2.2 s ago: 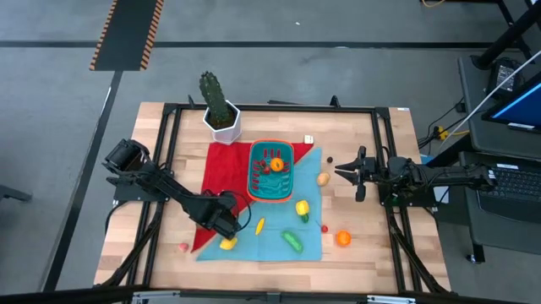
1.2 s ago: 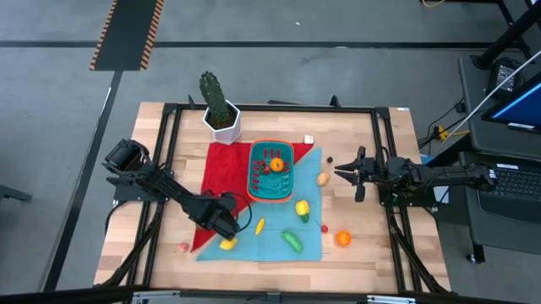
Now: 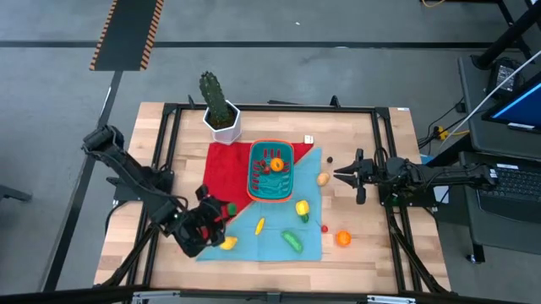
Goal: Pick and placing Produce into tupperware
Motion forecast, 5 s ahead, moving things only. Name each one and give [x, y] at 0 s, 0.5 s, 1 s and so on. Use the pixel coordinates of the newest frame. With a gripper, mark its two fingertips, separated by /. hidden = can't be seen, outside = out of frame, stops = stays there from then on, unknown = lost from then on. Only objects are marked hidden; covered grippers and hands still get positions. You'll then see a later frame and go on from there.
red strawberry with green top: [227, 210] [235, 207] [247, 187] [258, 173] [265, 169] [270, 165] [274, 171] [276, 177] stops
robot's left gripper: [232, 204]/[235, 214] [239, 200]/[242, 210] [247, 182]/[252, 191] [259, 168]/[263, 178] [268, 167]/[270, 176] [272, 162]/[274, 171] [275, 169]/[276, 178] stops

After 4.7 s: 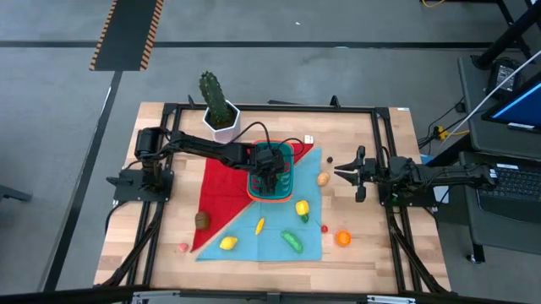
robot's left gripper: [277, 169]/[277, 180] [277, 168]/[278, 181] [276, 169]/[277, 183] [269, 169]/[270, 184] [239, 171]/[243, 186] [227, 188]/[229, 204] [225, 201]/[224, 217] [215, 215]/[214, 232] [217, 233]/[216, 249] [223, 239]/[221, 255] [226, 234]/[227, 250]

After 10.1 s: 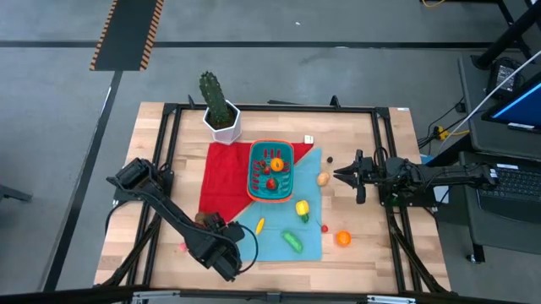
yellow lemon: hidden hidden hidden hidden hidden hidden hidden hidden [230, 238] [233, 231] [244, 220]
robot's left gripper: [227, 229]/[235, 246] [226, 233]/[234, 250] [226, 235]/[233, 252] [225, 235]/[232, 252] [225, 235]/[233, 252] [226, 236]/[233, 252] [226, 238]/[232, 249] [228, 237]/[232, 248] [228, 235]/[231, 246] [232, 221]/[235, 233] [247, 215]/[249, 227]

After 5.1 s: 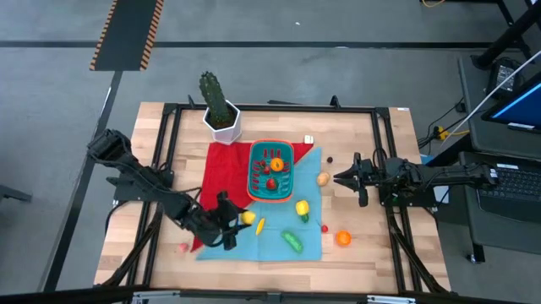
yellow lemon: [247, 218] [256, 198] [265, 178] [269, 169] [268, 167] [268, 165] [269, 165] [272, 169] [277, 177] [279, 180] [279, 181]
robot's left gripper: [249, 212]/[251, 224] [266, 206]/[265, 217] [271, 175]/[273, 185] [268, 157]/[272, 166] [263, 157]/[267, 166] [264, 159]/[268, 168] [263, 162]/[267, 171] [267, 161]/[270, 172] [271, 158]/[273, 170] [260, 160]/[263, 173] [236, 188]/[236, 202]

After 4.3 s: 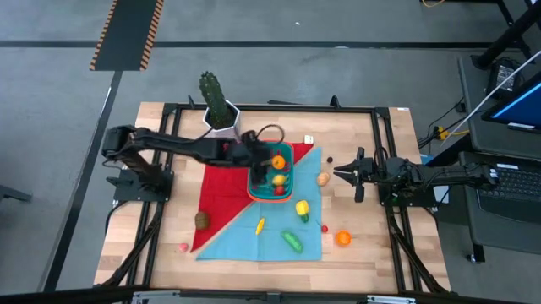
robot's left gripper: [268, 152]/[271, 165] [244, 176]/[245, 190] [231, 201]/[228, 215] [228, 204]/[225, 217] [228, 204]/[225, 217] [228, 203]/[225, 217] [228, 199]/[226, 216] [229, 197]/[225, 218] [228, 204]/[220, 223] [218, 201]/[207, 219] [214, 209]/[200, 223]

